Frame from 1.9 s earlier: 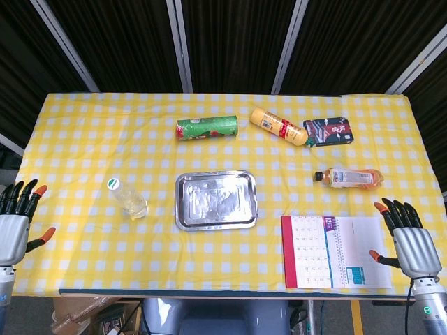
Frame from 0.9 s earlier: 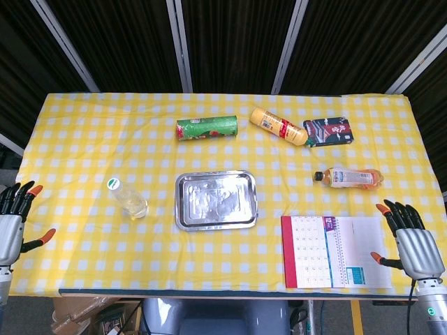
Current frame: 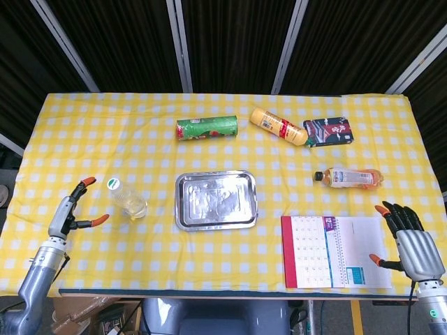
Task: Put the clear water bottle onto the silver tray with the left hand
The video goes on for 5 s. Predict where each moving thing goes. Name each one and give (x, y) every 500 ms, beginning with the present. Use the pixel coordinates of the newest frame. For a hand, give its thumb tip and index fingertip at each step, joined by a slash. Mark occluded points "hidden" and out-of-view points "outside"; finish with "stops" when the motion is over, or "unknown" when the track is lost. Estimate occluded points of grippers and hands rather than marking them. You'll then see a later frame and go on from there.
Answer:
clear water bottle: (129, 199) (129, 199) (131, 196) (135, 193) (146, 191) (178, 191) (209, 192) (211, 189) (133, 174) (58, 162) (115, 170)
left robot hand: (109, 215)/(96, 179) (136, 214)/(127, 179) (142, 203)/(138, 186) (147, 200)/(144, 183) (159, 199)/(156, 180) (190, 201)/(189, 182) (221, 202)/(219, 183) (222, 198)/(220, 178) (148, 181)/(143, 161) (78, 169)/(70, 148) (130, 178)/(125, 158)
right robot hand: (369, 255)/(375, 206) (370, 256)/(376, 207) (372, 257)/(378, 207) (373, 257)/(378, 208) (373, 258)/(379, 209) (376, 257)/(382, 209) (378, 256)/(385, 208) (379, 257)/(386, 208) (376, 258)/(382, 210) stops

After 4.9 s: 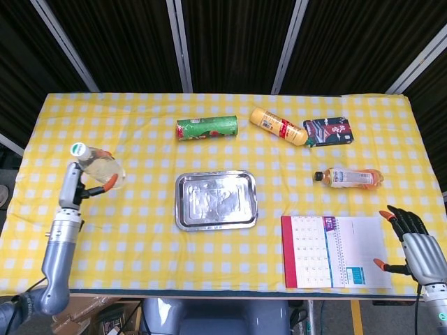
clear water bottle: (101, 167) (172, 183) (156, 180) (129, 173) (152, 161) (174, 148) (141, 165) (132, 166) (142, 156) (126, 169) (140, 175)
left robot hand: (117, 174)/(111, 155) (186, 192)/(182, 171) (171, 190)/(166, 168) (145, 183)/(140, 161) (172, 173)/(167, 146) (197, 163)/(191, 131) (159, 176)/(154, 153) (150, 178)/(146, 154) (166, 170)/(162, 141) (145, 180)/(140, 157) (155, 185)/(152, 164)

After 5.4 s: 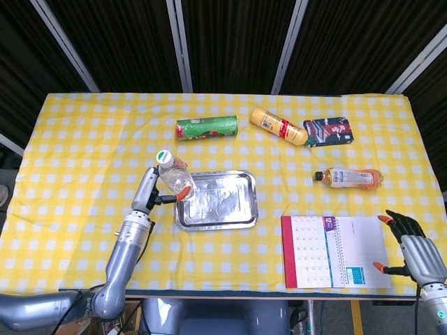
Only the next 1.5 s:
clear water bottle: (177, 177) (203, 187) (213, 193) (214, 195)
left robot hand: (190, 187)/(187, 166) (214, 195)/(212, 175) (224, 202)/(222, 182) (223, 210)/(218, 176)

